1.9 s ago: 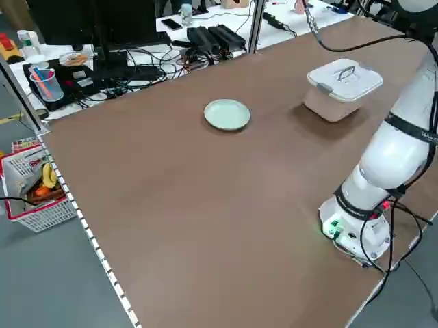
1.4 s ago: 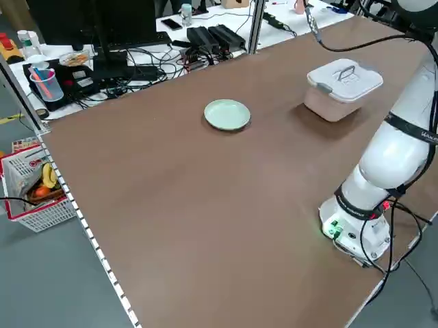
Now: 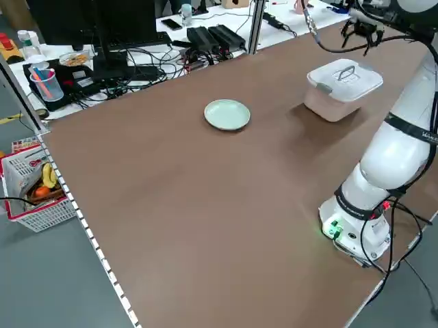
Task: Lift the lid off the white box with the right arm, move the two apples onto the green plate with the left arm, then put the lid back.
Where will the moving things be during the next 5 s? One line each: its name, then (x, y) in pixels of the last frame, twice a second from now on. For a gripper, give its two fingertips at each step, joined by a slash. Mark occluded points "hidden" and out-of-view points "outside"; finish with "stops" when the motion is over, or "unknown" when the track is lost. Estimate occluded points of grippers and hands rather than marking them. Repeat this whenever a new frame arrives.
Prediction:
white lid with grey handle: (345, 79) (345, 79) (345, 79) (345, 79) (345, 79) (345, 79) (345, 79) (346, 74) (349, 54) (353, 40) (358, 37)
left black gripper: outside outside outside outside (235, 14)/(259, 10) (236, 15)/(259, 10) (236, 15)/(259, 10) (238, 16)/(260, 10) (242, 15)/(264, 9) (259, 20)/(279, 14) (293, 33)/(310, 28)
right black gripper: (343, 48)/(364, 55) (342, 53)/(362, 60) (341, 56)/(359, 65) (340, 58)/(358, 68) (340, 60)/(356, 71) (342, 64)/(354, 71) (345, 67)/(352, 72) (348, 66)/(350, 68) (351, 45)/(354, 46) (355, 31)/(358, 33) (361, 30)/(364, 31)

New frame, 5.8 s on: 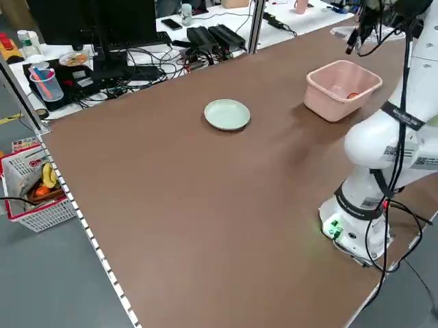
red-yellow apple: (353, 100) (353, 100) (353, 100) (353, 100) (353, 100) (347, 94) (320, 67) (293, 49) (265, 70) (237, 91) (215, 108)
left black gripper: (348, 54)/(360, 50) (350, 73)/(361, 66) (351, 89)/(361, 81) (349, 96)/(360, 89) (348, 102)/(358, 96) (342, 96)/(353, 89) (316, 68)/(327, 62) (289, 49)/(301, 44) (260, 70)/(274, 64) (232, 91)/(248, 85) (217, 103)/(234, 97)

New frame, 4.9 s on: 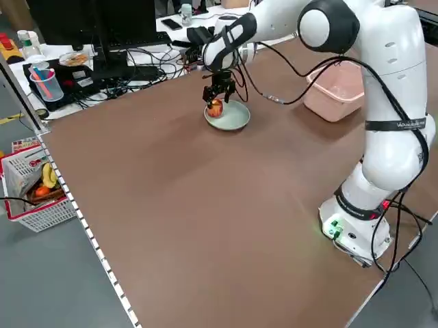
left black gripper: (209, 107)/(227, 102) (246, 86)/(262, 80) (283, 65)/(298, 58) (314, 52)/(328, 44) (322, 69)/(335, 65) (330, 86)/(342, 85) (337, 100)/(348, 102) (337, 100)/(348, 102) (327, 87)/(337, 89) (310, 64)/(320, 67) (291, 48)/(301, 51)
right black gripper: (373, 26)/(376, 27) (373, 26)/(376, 27) (373, 26)/(376, 27) (373, 26)/(376, 27) (372, 26)/(375, 27) (371, 25)/(374, 27) (370, 25)/(373, 27) (370, 25)/(373, 27) (368, 26)/(371, 27) (364, 26)/(367, 28) (360, 29)/(363, 30)

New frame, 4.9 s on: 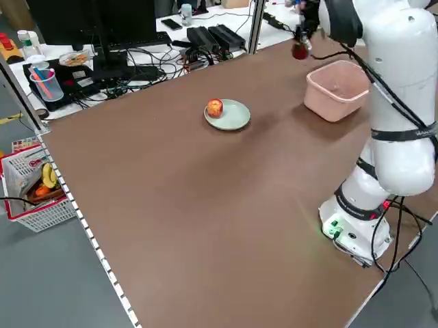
white lid with grey handle: hidden hidden hidden (346, 63) (346, 72) (345, 77) stops
dark red apple: (300, 51) (278, 61) (255, 71) (236, 81) (232, 94) (232, 105) (233, 110) stops
left black gripper: (296, 46)/(306, 49) (272, 55)/(284, 58) (248, 65)/(261, 66) (228, 76)/(243, 76) (224, 91)/(238, 88) (224, 102)/(239, 98) (224, 98)/(241, 94) (223, 77)/(240, 73) (232, 55)/(251, 51) (244, 33)/(265, 29) (257, 11)/(279, 8)
right black gripper: (361, 27)/(364, 28) (357, 36)/(360, 37) (353, 45)/(355, 47) (349, 54)/(352, 56) (349, 64)/(351, 66) (348, 69)/(351, 71) (348, 70)/(350, 72) (348, 70)/(350, 72) (347, 58)/(353, 61) (347, 43)/(357, 47) (347, 28)/(361, 33)

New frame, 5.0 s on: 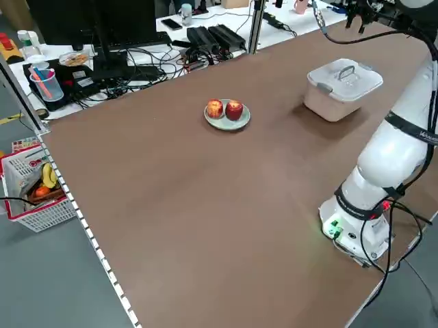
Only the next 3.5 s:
left black gripper: (257, 11)/(279, 8) (252, 12)/(274, 8) (248, 13)/(269, 9) (240, 15)/(261, 11) (230, 16)/(252, 12) (221, 17)/(244, 14) stops

